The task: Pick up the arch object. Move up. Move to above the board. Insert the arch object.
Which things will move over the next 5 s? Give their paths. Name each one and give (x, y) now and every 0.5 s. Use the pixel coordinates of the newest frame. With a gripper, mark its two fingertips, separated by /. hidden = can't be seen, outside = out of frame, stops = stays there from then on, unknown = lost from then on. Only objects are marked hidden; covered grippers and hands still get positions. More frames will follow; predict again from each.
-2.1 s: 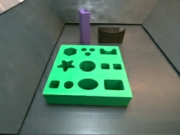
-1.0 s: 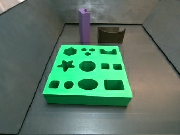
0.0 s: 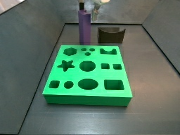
purple arch block: (85, 28) (85, 28) (85, 28) (86, 28) (86, 28) (86, 27) (86, 18) (83, 10) (79, 4) (78, 3) (79, 4)
gripper: (94, 20)/(83, 14) (93, 21)/(84, 14) (89, 25)/(81, 17) (87, 22)/(84, 18) (88, 22)/(84, 19) (89, 20)/(85, 17) (89, 10)/(84, 7) outside outside outside outside

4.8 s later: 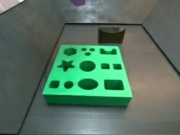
purple arch block: (78, 2) (81, 6) (84, 9) (84, 9) (83, 9) (83, 9) (84, 10) (91, 12) (103, 20) (108, 26) (112, 33)
gripper: outside outside outside outside outside outside outside outside (114, 4)/(101, 3) (117, 15)/(105, 14) (121, 22)/(109, 22)

